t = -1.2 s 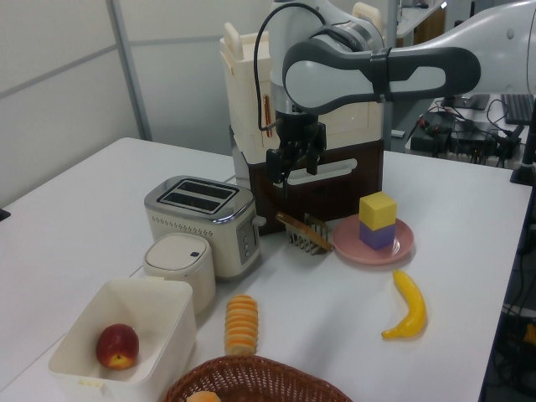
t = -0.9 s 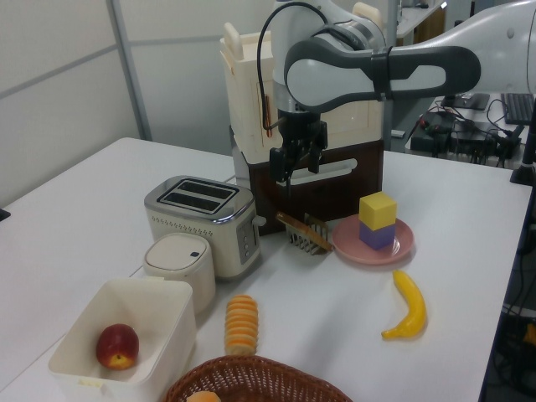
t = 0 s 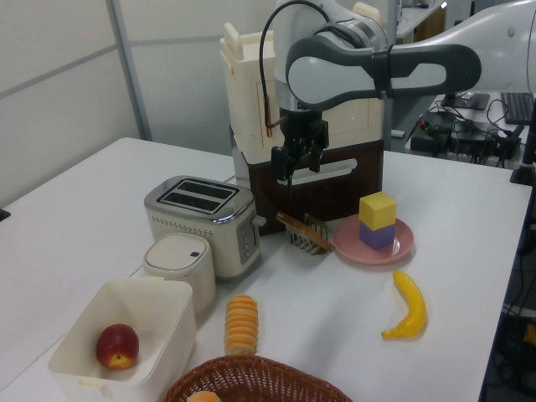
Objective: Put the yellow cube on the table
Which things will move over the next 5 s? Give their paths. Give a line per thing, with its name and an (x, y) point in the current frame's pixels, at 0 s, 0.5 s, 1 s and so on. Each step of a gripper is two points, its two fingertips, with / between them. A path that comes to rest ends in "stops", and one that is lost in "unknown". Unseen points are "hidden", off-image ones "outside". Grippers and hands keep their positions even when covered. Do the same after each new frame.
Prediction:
yellow cube: (378, 211) (378, 211) (378, 211) (378, 211) (378, 211) (378, 211) (378, 211) (378, 211) (377, 211) (371, 206) (341, 217)
gripper: (314, 172)/(288, 192) (343, 156)/(315, 173) (376, 170)/(346, 184) (381, 189)/(352, 201) (384, 191)/(354, 203) (386, 190)/(356, 201) (386, 191)/(356, 203) (392, 203)/(362, 215) (387, 209)/(367, 218) (386, 208)/(366, 216) (356, 205)/(335, 212)

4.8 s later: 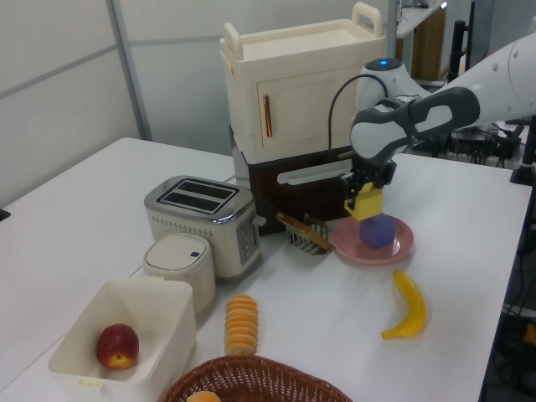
yellow cube: (363, 201) (308, 241) (295, 285) (300, 305) (309, 306) (313, 307) (328, 314) stops
gripper: (374, 200)/(353, 208) (321, 231)/(300, 241) (302, 278)/(284, 294) (307, 299)/(290, 318) (315, 300)/(300, 319) (318, 300)/(303, 320) (328, 290)/(307, 322) (320, 260)/(295, 289) (314, 184)/(284, 206) (333, 147)/(302, 159) (325, 161)/(295, 174)

